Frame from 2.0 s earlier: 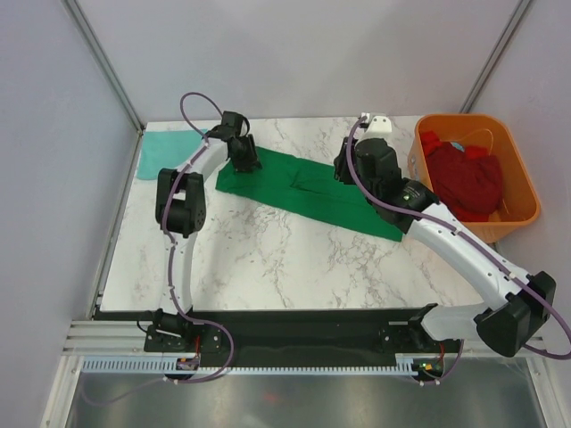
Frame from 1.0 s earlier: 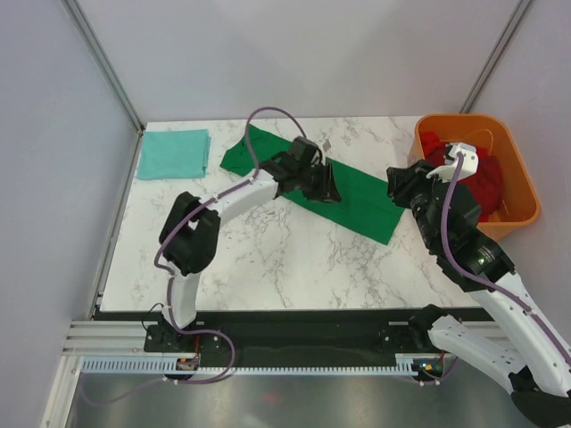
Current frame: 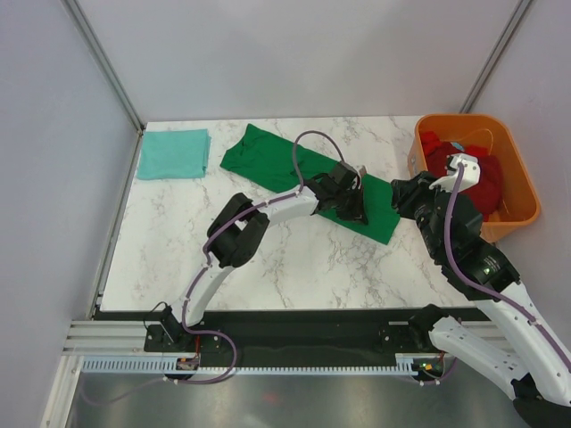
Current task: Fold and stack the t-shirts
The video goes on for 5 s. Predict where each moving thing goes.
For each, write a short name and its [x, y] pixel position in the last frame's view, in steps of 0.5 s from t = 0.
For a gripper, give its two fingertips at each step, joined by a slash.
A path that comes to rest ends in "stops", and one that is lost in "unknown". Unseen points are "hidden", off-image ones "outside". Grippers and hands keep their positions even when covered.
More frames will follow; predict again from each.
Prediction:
green t-shirt: [310, 185] [312, 186] [307, 204] [300, 218] [295, 223] [295, 223] [292, 219] [285, 209] stops
robot's left gripper: [367, 224]/[367, 224] [362, 232]/[362, 232] [328, 256]/[329, 256] [282, 280]/[287, 280] [250, 227]/[259, 224] [243, 187]/[249, 184] [244, 176]/[250, 173] [245, 161]/[252, 158] [240, 174]/[251, 170] [242, 246]/[255, 243] [250, 291]/[261, 289]
robot's right gripper: [393, 180]/[402, 182] [395, 177]/[405, 179] [393, 176]/[403, 178] [339, 191]/[349, 191] [308, 184]/[319, 182] [293, 161]/[305, 159] [290, 146]/[302, 146] [293, 137]/[298, 139] [311, 141]/[321, 146] [320, 204]/[335, 207] [326, 266]/[339, 267]

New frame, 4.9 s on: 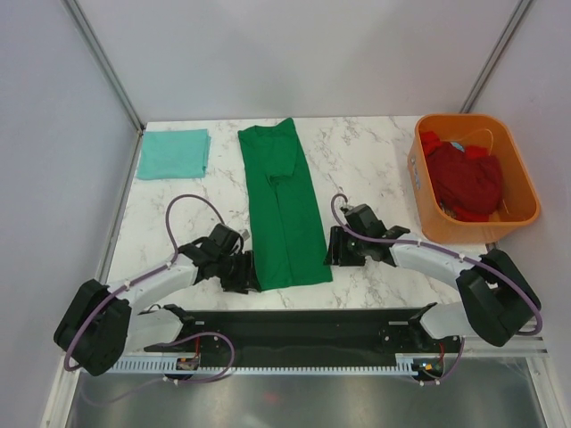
green t-shirt: [285, 209] [285, 209] [285, 209] [285, 211] [286, 212] [286, 212] [286, 216] [284, 211] [281, 191] [280, 184] [280, 181]
robot's left gripper: [248, 291]/[260, 289] [251, 291]/[261, 288] [250, 287]/[261, 283] [250, 289]/[258, 286] [253, 289]/[260, 286] [255, 288]/[255, 288] [256, 291]/[256, 291] [257, 274]/[257, 274] [250, 219]/[250, 219] [246, 188]/[246, 188] [245, 181]/[245, 181]
robot's right gripper: [325, 263]/[338, 264] [328, 273]/[339, 274] [332, 280]/[332, 280] [331, 281]/[331, 281] [332, 283]/[332, 283] [330, 285]/[330, 285] [327, 292]/[327, 292] [322, 272]/[322, 272] [313, 219]/[313, 219] [313, 179]/[313, 179] [310, 172]/[310, 172]

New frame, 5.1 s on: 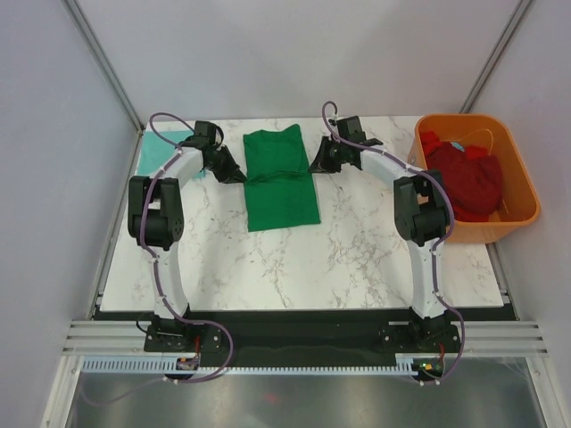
robot's left gripper: [244, 180]/[246, 180] [234, 193]/[241, 187] [244, 225]/[250, 220] [252, 228]/[252, 228] [244, 226]/[250, 222] [255, 188]/[258, 186] [258, 183]/[262, 180] [244, 216]/[256, 210] [252, 249]/[264, 243] [251, 247]/[262, 240] [255, 243]/[265, 235]
robot's right gripper: [310, 170]/[311, 171] [321, 183]/[330, 185] [320, 211]/[328, 211] [316, 222]/[321, 222] [322, 231]/[327, 231] [320, 224]/[327, 224] [326, 227]/[331, 227] [325, 224]/[335, 230] [323, 230]/[330, 237] [325, 233]/[327, 234] [324, 230]/[326, 232]

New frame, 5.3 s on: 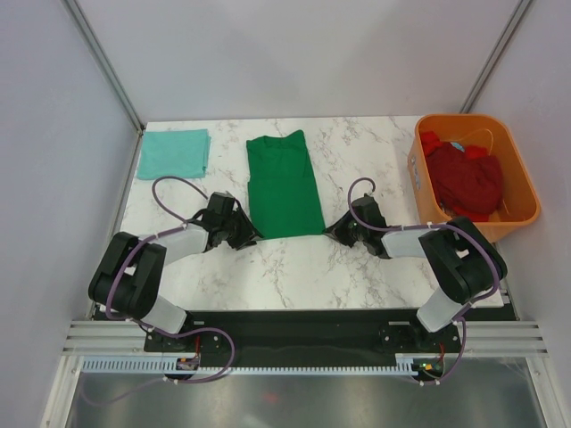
green t-shirt: [284, 188] [286, 197] [287, 201] [287, 203] [292, 206] [296, 208] [297, 199] [301, 192] stops
robot's left gripper: [256, 241]/[262, 237] [245, 243]/[256, 235] [243, 256]/[253, 249] [247, 253]/[249, 251] [253, 248]/[253, 248] [261, 253]/[261, 253] [262, 226]/[262, 226] [259, 167]/[259, 167] [264, 191]/[268, 189] [272, 204]/[278, 202] [274, 211]/[281, 211]
robot's right gripper: [325, 232]/[325, 232] [321, 248]/[321, 248] [321, 254]/[321, 254] [321, 255]/[321, 255] [328, 256]/[328, 256] [336, 256]/[336, 256] [336, 226]/[336, 226] [330, 172]/[330, 172] [328, 177]/[328, 177] [331, 183]/[331, 183] [330, 182]/[330, 182]

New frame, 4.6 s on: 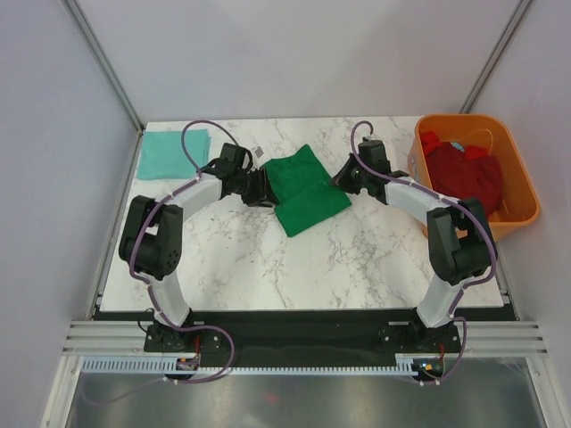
green t-shirt: [304, 190] [304, 190] [304, 190] [304, 188] [302, 178] [298, 168] [296, 167] [294, 167] [294, 167] [293, 172] [295, 189]
robot's left gripper: [273, 205]/[278, 203] [274, 212]/[281, 212] [276, 211]/[281, 211] [278, 201]/[278, 201] [273, 181]/[273, 181] [268, 149]/[268, 149] [262, 151]/[262, 151] [250, 149]/[259, 147] [255, 174]/[266, 171] [265, 191]/[266, 191] [257, 204]/[261, 202]
robot's right gripper: [331, 183]/[331, 183] [330, 182]/[330, 182] [329, 180]/[329, 180] [330, 180]/[330, 180] [328, 160]/[328, 160] [316, 131]/[316, 131] [307, 130]/[307, 130] [310, 126]/[315, 128] [320, 151]/[329, 153] [326, 173]/[328, 174] [330, 204]/[331, 204]

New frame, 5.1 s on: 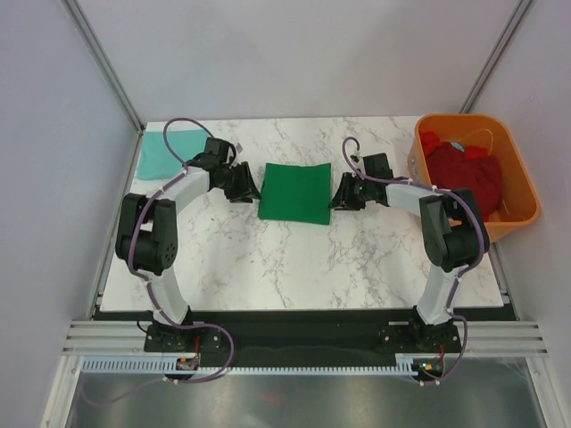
green t-shirt: [296, 193] [297, 193] [297, 193] [297, 193] [297, 193] [297, 193] [297, 193] [295, 203] [293, 212] stops
robot's left gripper: [253, 200]/[261, 197] [268, 173]/[275, 170] [268, 178]/[275, 175] [263, 166]/[270, 163] [264, 218]/[272, 215] [260, 206]/[270, 202] [259, 214]/[269, 210] [263, 222]/[263, 222] [249, 235]/[261, 230] [253, 199]/[264, 193] [261, 203]/[271, 198]
robot's right gripper: [330, 206]/[335, 207] [326, 174]/[336, 176] [335, 174]/[336, 174] [336, 169]/[340, 170] [320, 217]/[323, 217] [323, 212]/[329, 213] [327, 221]/[336, 221] [333, 229]/[333, 229] [340, 252]/[344, 252] [339, 242]/[347, 243] [338, 238]/[347, 238]

